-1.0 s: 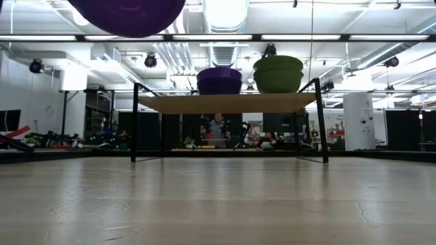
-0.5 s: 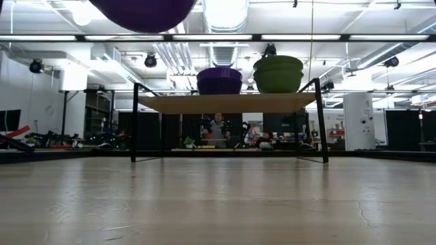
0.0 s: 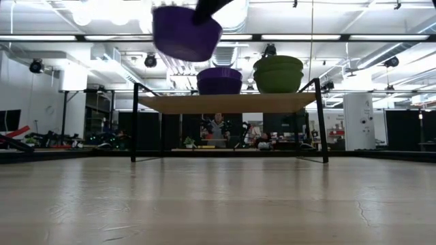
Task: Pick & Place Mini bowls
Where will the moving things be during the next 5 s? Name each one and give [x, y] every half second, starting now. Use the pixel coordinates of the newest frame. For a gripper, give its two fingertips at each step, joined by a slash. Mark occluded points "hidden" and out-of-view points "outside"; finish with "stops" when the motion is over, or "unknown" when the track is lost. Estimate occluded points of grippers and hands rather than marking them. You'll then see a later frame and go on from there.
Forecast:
purple mini bowl: [187, 34] [210, 45] [219, 66] [221, 71] [220, 74] stops
robot's left gripper: outside outside outside outside outside outside outside [104, 14]/[104, 14] [86, 34]/[86, 34] [93, 38]/[93, 38] [92, 39]/[92, 39]
robot's right gripper: [194, 21]/[194, 21] [210, 41]/[210, 41] [216, 61]/[216, 61] [220, 66]/[220, 66] [218, 61]/[218, 61] [217, 39]/[217, 41] [224, 30]/[224, 30] [270, 7]/[270, 7] [302, 25]/[302, 25] [333, 48]/[333, 48] [358, 68]/[358, 68]

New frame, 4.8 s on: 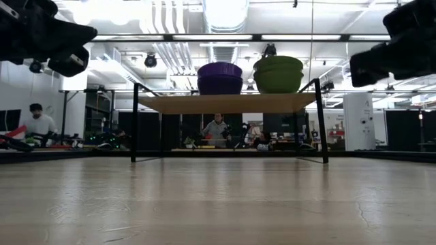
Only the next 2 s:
robot's right gripper: [351, 58]/[351, 59] [359, 73]/[359, 73] stops

